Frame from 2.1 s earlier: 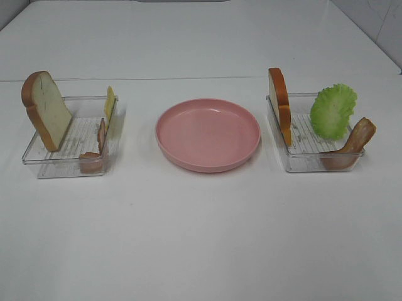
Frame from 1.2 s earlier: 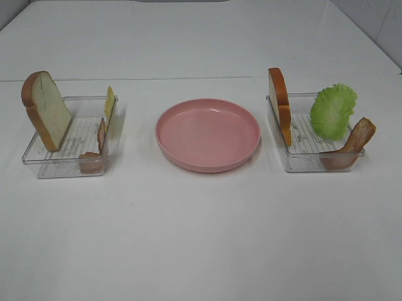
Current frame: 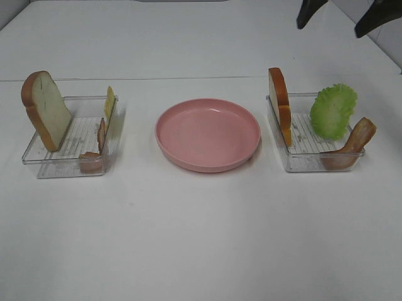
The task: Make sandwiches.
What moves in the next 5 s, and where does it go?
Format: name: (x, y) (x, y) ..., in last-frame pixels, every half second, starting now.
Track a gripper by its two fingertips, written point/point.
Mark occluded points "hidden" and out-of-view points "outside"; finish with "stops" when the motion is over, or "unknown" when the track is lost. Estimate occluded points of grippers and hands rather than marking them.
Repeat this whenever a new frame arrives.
bread slice: (280, 107) (281, 107) (281, 107) (291, 112) (294, 102) (281, 74) (239, 44) (213, 66) (200, 101) (195, 122) (198, 126)
right gripper: (300, 28)/(358, 36) (283, 59)/(332, 65) (267, 91)/(306, 94) (285, 101)/(302, 96) (288, 91)/(306, 85) (276, 61)/(295, 55) (235, 27)/(256, 23) (209, 53)/(229, 51) (197, 89)/(214, 89) (193, 112)/(209, 111) (193, 115)/(215, 116)

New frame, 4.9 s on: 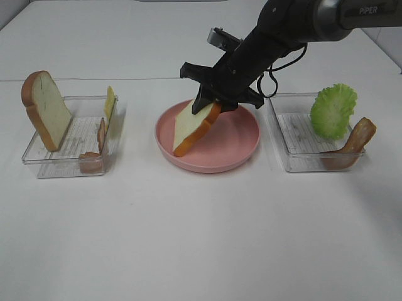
bread slice: (196, 125) (207, 127) (214, 135) stops
green lettuce leaf: (333, 112) (333, 112) (333, 112) (333, 112) (333, 112) (333, 112) (333, 112) (333, 112) (332, 112) (322, 102) (298, 78)
right gripper: (194, 114)/(210, 113) (191, 120)/(236, 127) (219, 103)/(266, 104) (240, 61)/(291, 62) (309, 50)/(360, 56) (331, 74)/(381, 81) (327, 96)/(369, 101) (335, 102)/(357, 104) (342, 103)/(348, 101) (332, 92)/(337, 91) (306, 66)/(311, 66)

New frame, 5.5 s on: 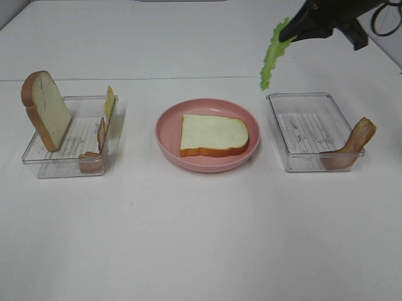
green lettuce leaf: (274, 53) (233, 79) (192, 104) (195, 112) (205, 121) (215, 130) (217, 132) stops
right gripper: (281, 40)/(285, 41) (238, 66)/(242, 68) (195, 93)/(200, 95) (199, 101)/(203, 103) (214, 110)/(218, 110) (204, 108)/(238, 117) (214, 96)/(265, 103) (282, 94)/(344, 97) (325, 102)/(385, 108) (330, 117)/(386, 124) (334, 129)/(382, 136)

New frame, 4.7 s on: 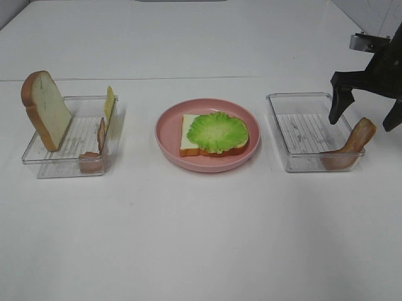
brown bacon strip: (351, 147) (351, 147) (351, 147) (351, 147) (350, 146) (340, 79) (250, 84) (188, 94) (177, 112) (186, 128) (199, 132)
right gripper: (332, 124)/(387, 130) (336, 130)/(379, 136) (342, 134)/(372, 138) (357, 137)/(364, 138) (362, 133)/(367, 132) (351, 61)/(354, 63) (254, 65)/(258, 67) (189, 75)/(193, 77) (180, 96)/(184, 98) (196, 117)/(200, 118) (206, 121)/(223, 122)

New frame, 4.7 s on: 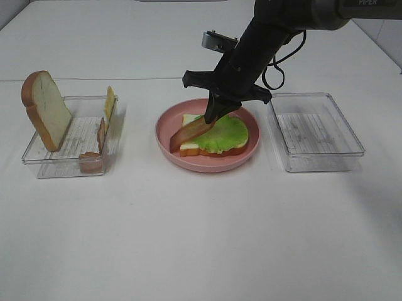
brown bacon strip: (193, 132) (201, 133) (209, 133) stops
right gripper: (207, 122)/(211, 122) (205, 121)/(228, 122) (203, 120)/(246, 121) (254, 103)/(305, 103) (316, 95)/(372, 97) (350, 84)/(400, 87) outside outside outside outside outside

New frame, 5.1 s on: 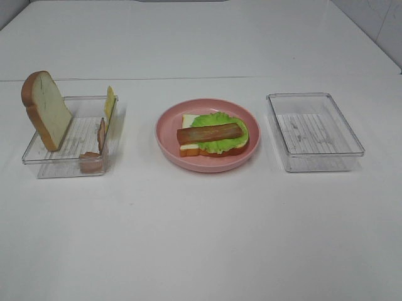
left gripper: outside outside outside outside outside (22, 113)/(89, 120) (45, 123)/(105, 129) (69, 133)/(120, 139) (82, 138)/(123, 142) (89, 138)/(116, 141) (102, 140)/(106, 140)

